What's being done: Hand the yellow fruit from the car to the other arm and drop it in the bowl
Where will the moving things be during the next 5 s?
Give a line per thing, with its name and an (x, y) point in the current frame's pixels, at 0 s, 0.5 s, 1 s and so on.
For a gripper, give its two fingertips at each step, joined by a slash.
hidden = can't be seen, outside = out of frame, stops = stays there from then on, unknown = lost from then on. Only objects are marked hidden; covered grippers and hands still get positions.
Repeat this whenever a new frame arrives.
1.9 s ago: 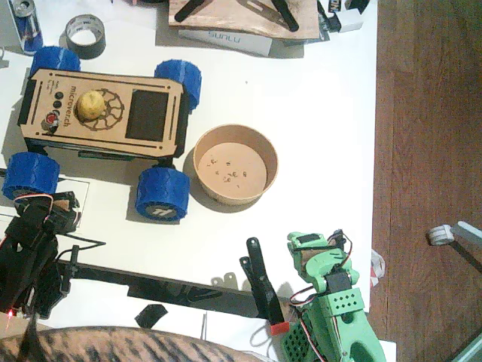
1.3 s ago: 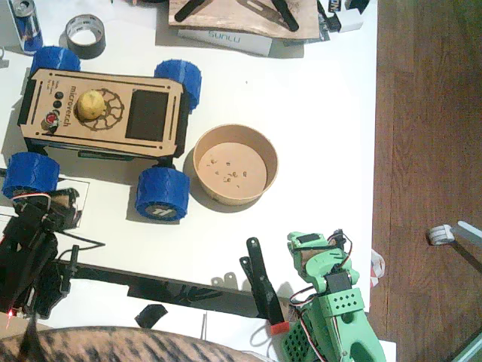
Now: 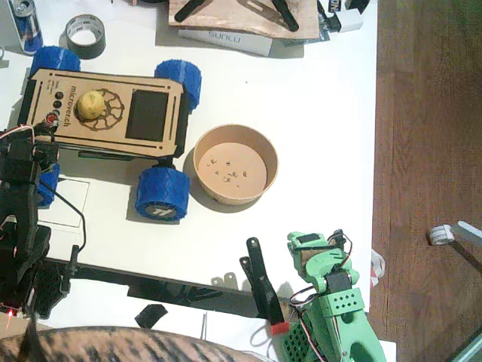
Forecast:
yellow fruit: (91, 105) (91, 105) (91, 105) (91, 105) (91, 105) (91, 105) (91, 105) (91, 105) (91, 105) (96, 108) (99, 110)
left gripper: (47, 157)/(51, 159) (51, 143)/(56, 145) (56, 118)/(60, 121) (70, 115)/(72, 120) (79, 108)/(77, 121) (86, 98)/(78, 123) (88, 94)/(78, 123) (89, 93)/(80, 121) (89, 92)/(81, 120) (92, 93)/(83, 119) (93, 95)/(84, 119)

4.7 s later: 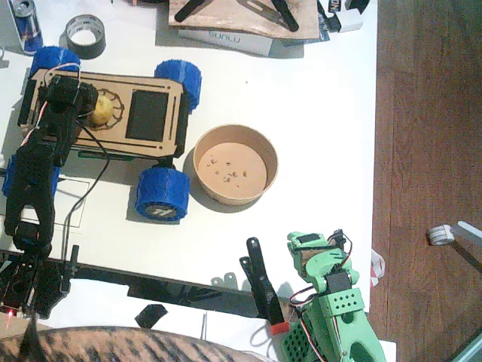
yellow fruit: (99, 110) (99, 110) (100, 110) (101, 110) (103, 111) (103, 111) (103, 112) (113, 167) (157, 241) (170, 265) (171, 267)
left gripper: (93, 94)/(84, 119) (93, 95)/(84, 119) (97, 95)/(89, 120) (101, 96)/(93, 122) (106, 98)/(97, 123) (107, 99)/(98, 124) (106, 100)/(97, 125) (114, 153)/(108, 180) (162, 227)/(155, 256) (176, 251)/(168, 280) (176, 253)/(169, 282)
right gripper: (291, 242)/(290, 247) (291, 242)/(290, 247) (291, 242)/(290, 247) (291, 242)/(290, 247) (291, 242)/(290, 247) (291, 242)/(290, 247) (291, 242)/(290, 247) (291, 242)/(290, 247) (291, 240)/(291, 244) (288, 235)/(288, 240) (254, 251)/(256, 256)

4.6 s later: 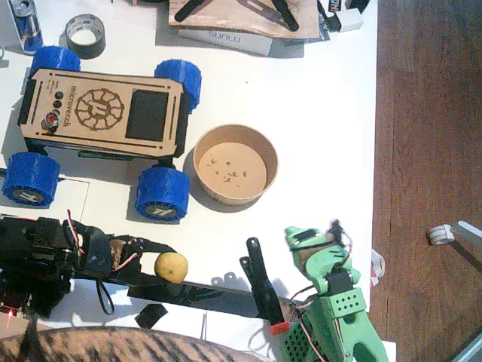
right gripper: (288, 234)/(288, 239) (245, 256)/(248, 260) (207, 276)/(214, 274) (186, 285)/(208, 263) (171, 274)/(194, 254) (157, 258)/(180, 240) (149, 253)/(169, 239) (148, 260)/(167, 247) (149, 262)/(167, 254) (156, 278)/(172, 268) (159, 274)/(173, 266)

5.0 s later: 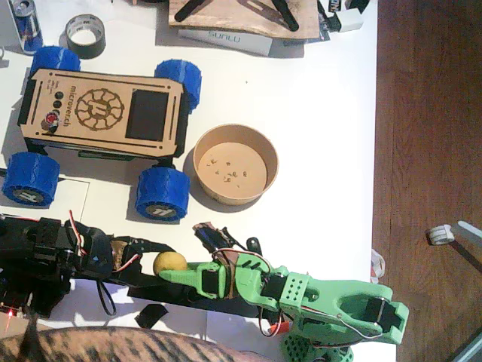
yellow fruit: (170, 267) (170, 266) (170, 265) (175, 262) (205, 213) (239, 176) (251, 157) (247, 153) (236, 160) stops
left gripper: (175, 252)/(169, 283) (175, 251)/(169, 282) (175, 250)/(169, 282) (172, 219)/(169, 281) (172, 219)/(169, 281) (171, 254)/(169, 281) (141, 235)/(140, 244) (98, 206)/(99, 212) (55, 210)/(59, 213) (47, 211)/(52, 214) (47, 212)/(52, 214)
right gripper: (159, 274)/(173, 266) (160, 273)/(173, 265) (160, 272)/(174, 265) (165, 268)/(178, 262) (194, 215)/(207, 215) (231, 170)/(239, 179) (244, 148)/(250, 161) (244, 138)/(251, 156) (243, 132)/(251, 156) (257, 159)/(260, 173) (285, 197)/(285, 206)

